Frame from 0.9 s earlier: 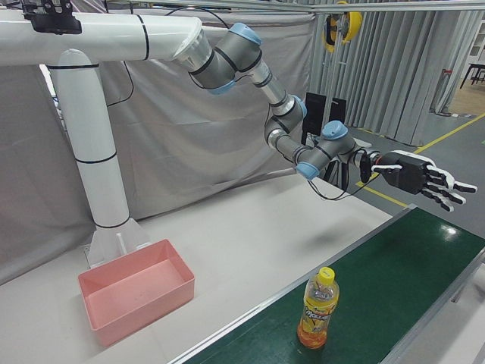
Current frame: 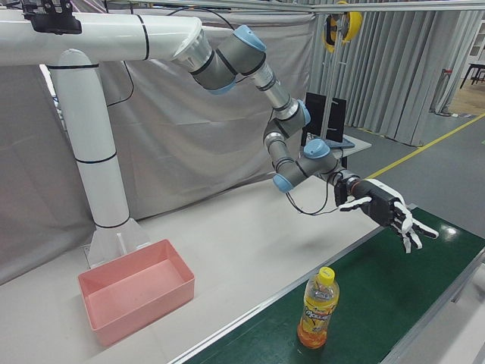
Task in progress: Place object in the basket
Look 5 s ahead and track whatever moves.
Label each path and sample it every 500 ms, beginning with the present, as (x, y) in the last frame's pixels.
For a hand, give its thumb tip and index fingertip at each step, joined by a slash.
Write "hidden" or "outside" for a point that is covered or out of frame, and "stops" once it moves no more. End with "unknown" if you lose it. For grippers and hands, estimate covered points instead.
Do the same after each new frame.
yellow-capped drink bottle: (318, 309) (318, 309) (318, 309) (318, 309) (315, 308) (309, 304) (304, 301) (263, 290) (210, 277) (174, 270) (152, 268)
five-fingered robot hand: (339, 209)/(437, 235) (322, 226)/(419, 262) (305, 244)/(400, 289) (295, 260)/(394, 315) (288, 275)/(373, 326) (285, 289)/(338, 322) (282, 304)/(302, 318) (243, 292)/(253, 307) (192, 272)/(200, 295) (157, 261)/(162, 287) (138, 259)/(140, 284)

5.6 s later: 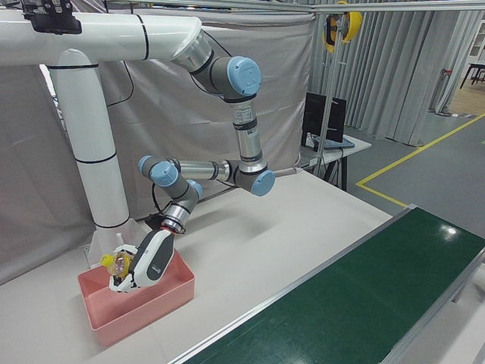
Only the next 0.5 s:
yellow-capped drink bottle: (126, 266) (153, 275)
five-fingered robot hand: (114, 256)/(111, 281) (125, 226)/(122, 279)

